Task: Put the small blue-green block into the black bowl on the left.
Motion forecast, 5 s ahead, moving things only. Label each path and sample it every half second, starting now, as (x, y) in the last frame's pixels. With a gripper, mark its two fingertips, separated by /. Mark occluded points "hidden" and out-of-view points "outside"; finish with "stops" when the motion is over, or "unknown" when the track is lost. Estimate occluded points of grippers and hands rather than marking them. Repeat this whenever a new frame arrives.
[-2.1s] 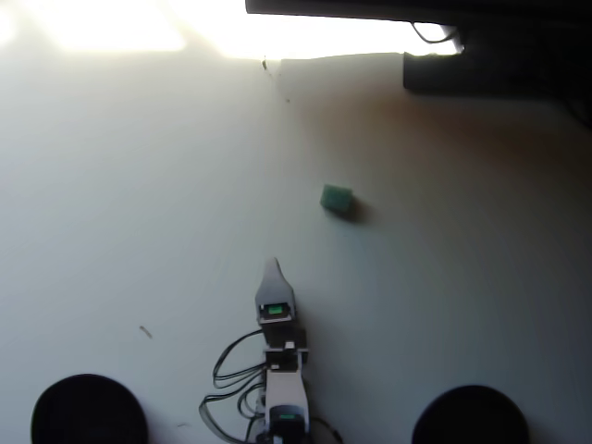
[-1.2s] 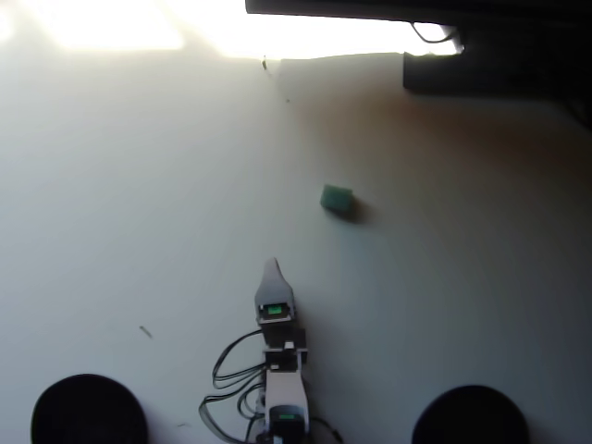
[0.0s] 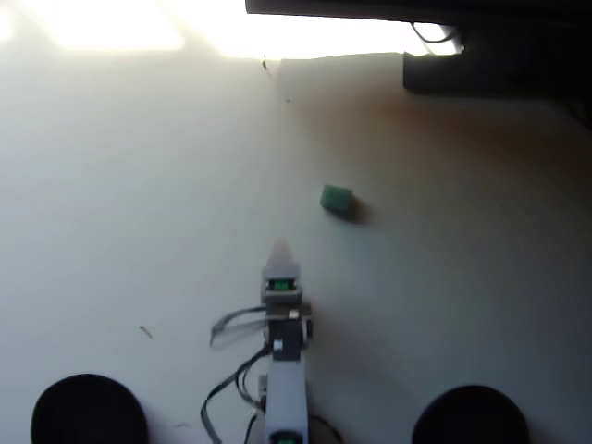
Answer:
small blue-green block: (337, 199) (337, 199) (337, 199) (336, 199) (333, 198) (322, 188) hidden hidden hidden (107, 439) (110, 409)
gripper: (281, 249)/(279, 285) (315, 200)/(307, 236) (335, 192)/(324, 227) (339, 205)/(328, 238) (336, 211)/(329, 233) (323, 201)/(320, 212) (256, 262)/(257, 273) (187, 336)/(194, 345) (123, 410)/(135, 414) (122, 430)/(134, 432) (107, 409)/(136, 419)

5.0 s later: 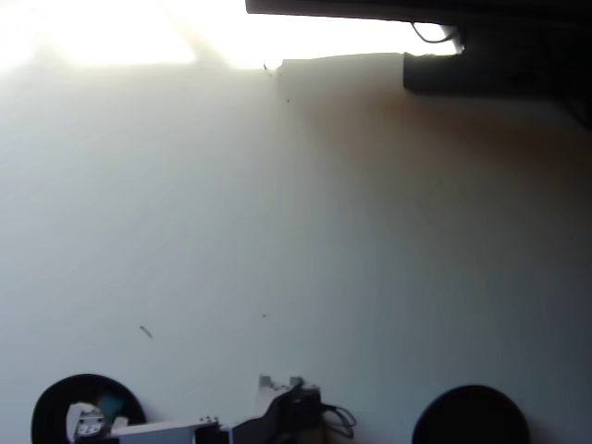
gripper: (107, 409)/(136, 419) (136, 321)/(165, 349) (203, 261)/(219, 295) (266, 242)/(270, 271) (289, 241)/(289, 267) stops

